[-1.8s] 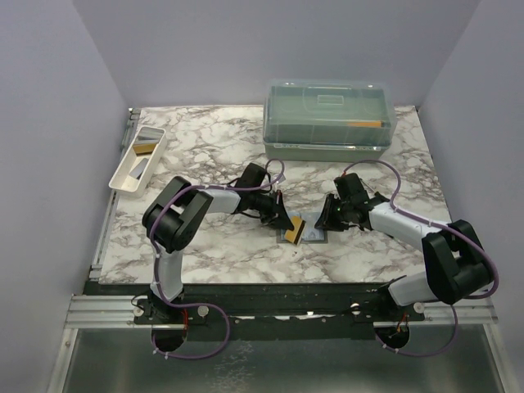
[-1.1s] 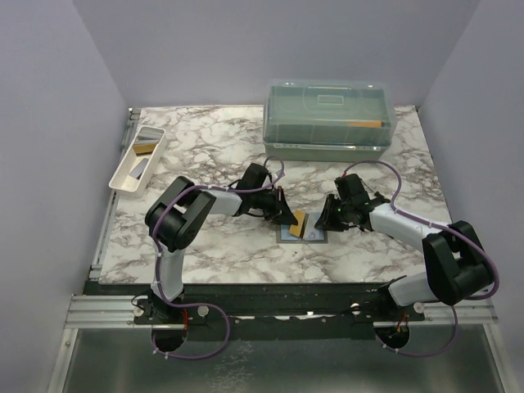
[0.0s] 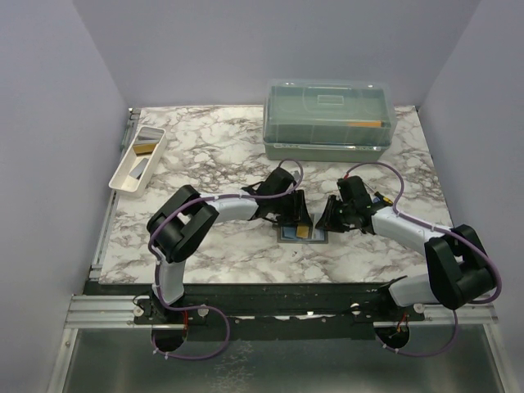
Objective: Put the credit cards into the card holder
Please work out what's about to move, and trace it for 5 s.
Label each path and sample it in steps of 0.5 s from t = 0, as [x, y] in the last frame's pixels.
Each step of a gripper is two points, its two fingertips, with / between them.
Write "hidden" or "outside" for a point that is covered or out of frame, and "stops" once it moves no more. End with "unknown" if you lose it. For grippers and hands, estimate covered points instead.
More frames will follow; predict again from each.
robot's left gripper: [302, 227]/[312, 225] [302, 228]/[314, 226] [292, 225]/[306, 223] [297, 233]/[311, 230] [303, 235]/[315, 231] [309, 236]/[321, 232] [296, 230]/[310, 226] [303, 229]/[316, 225] [302, 228]/[314, 223] [227, 170]/[242, 159] [149, 144]/[156, 123]

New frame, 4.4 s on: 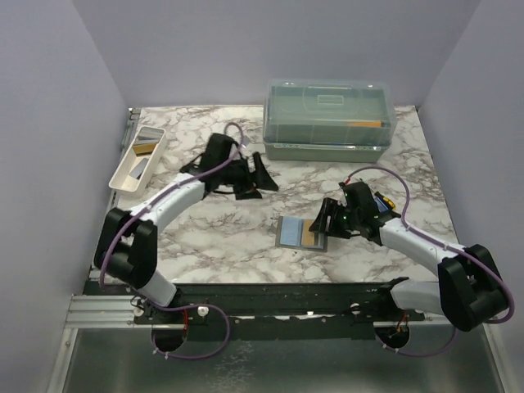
robot's left gripper: [263, 196]/[278, 189] [158, 142]/[167, 121] [138, 149]/[141, 127] [138, 152]/[138, 132] [142, 147]/[141, 134] [142, 144]/[141, 137] [141, 141]/[141, 138] [138, 137]/[138, 136] [138, 137]/[138, 137] [136, 136]/[136, 136] [134, 139]/[134, 139]

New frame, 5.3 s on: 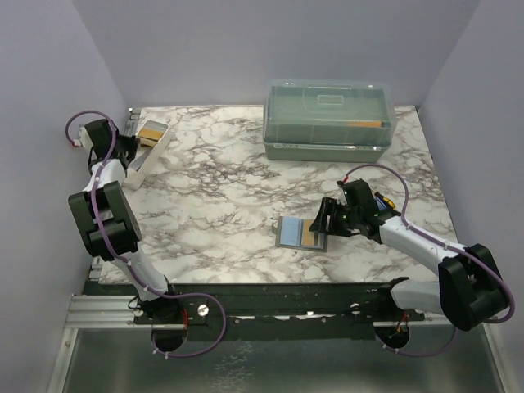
gold credit card: [147, 140] [220, 181] [285, 219] [289, 219] [293, 219] [307, 236] [306, 237] [304, 234] [302, 231] [307, 230] [310, 229]
robot's left gripper: [137, 139]/[137, 139] [225, 142]/[225, 142] [282, 212]/[282, 212] [287, 214]/[287, 214] [286, 214]/[288, 211] [284, 221]/[286, 221] [284, 233]/[284, 233] [283, 233]/[283, 233] [283, 233]/[283, 233] [278, 231]/[279, 231] [278, 232]/[279, 232]
robot's right gripper: [311, 229]/[325, 231] [306, 218]/[320, 221] [294, 222]/[300, 224] [295, 228]/[296, 230] [297, 228]/[297, 228] [310, 245]/[310, 245] [311, 249]/[311, 249] [307, 242]/[307, 242] [305, 237]/[305, 237] [304, 231]/[312, 235] [306, 227]/[320, 232]

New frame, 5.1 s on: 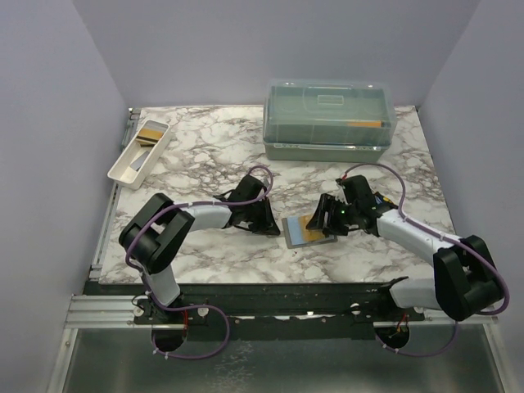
gold credit card: [310, 229] [309, 230] [307, 230] [305, 230] [301, 230] [298, 231] [298, 230] [296, 230] hidden hidden hidden
grey folding card holder: [309, 231] [310, 230] [311, 229] [312, 230] [311, 229] [309, 231] [309, 231] [308, 231] [302, 229] [295, 231] [292, 233]
robot's left gripper: [279, 232]/[279, 232] [280, 232]/[280, 232] [282, 232]/[282, 232] [282, 232]/[282, 232] [282, 231]/[282, 231] [279, 232]/[279, 232] [279, 230]/[279, 230] [284, 230]/[284, 230] [282, 232]/[282, 232] [280, 232]/[280, 232] [267, 227]/[279, 226]
robot's right gripper: [308, 226]/[323, 231] [309, 223]/[323, 226] [296, 226]/[307, 229] [299, 227]/[312, 230] [294, 230]/[309, 232] [298, 225]/[317, 228] [319, 225]/[339, 233] [315, 222]/[333, 229] [307, 225]/[321, 230] [285, 228]/[296, 232] [282, 224]/[293, 229]

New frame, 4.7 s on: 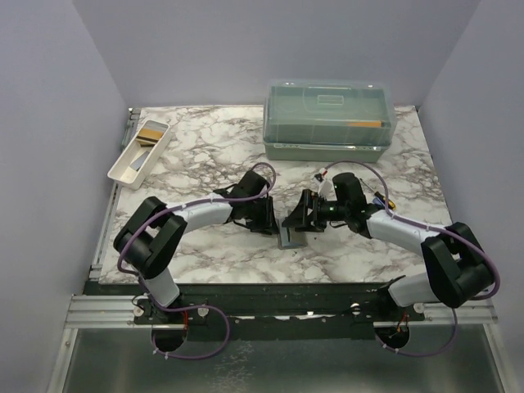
robot's left gripper: [273, 233]/[278, 232] [260, 228]/[273, 226] [261, 230]/[268, 229] [267, 232]/[267, 232] [271, 230]/[271, 230] [280, 227]/[280, 227] [282, 226]/[282, 226] [285, 226]/[285, 226] [285, 227]/[285, 227] stops

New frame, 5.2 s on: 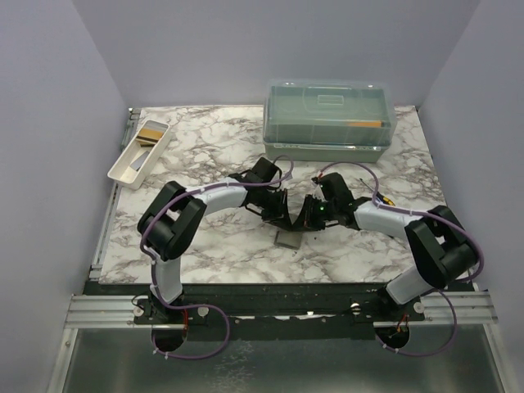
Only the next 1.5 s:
robot's left gripper: [291, 229]/[291, 229] [292, 230]/[297, 229] [285, 178]/[305, 182] [209, 115]/[242, 126]
robot's right gripper: [293, 227]/[293, 227] [315, 218]/[317, 218] [323, 188]/[346, 190] [377, 139]/[411, 134]

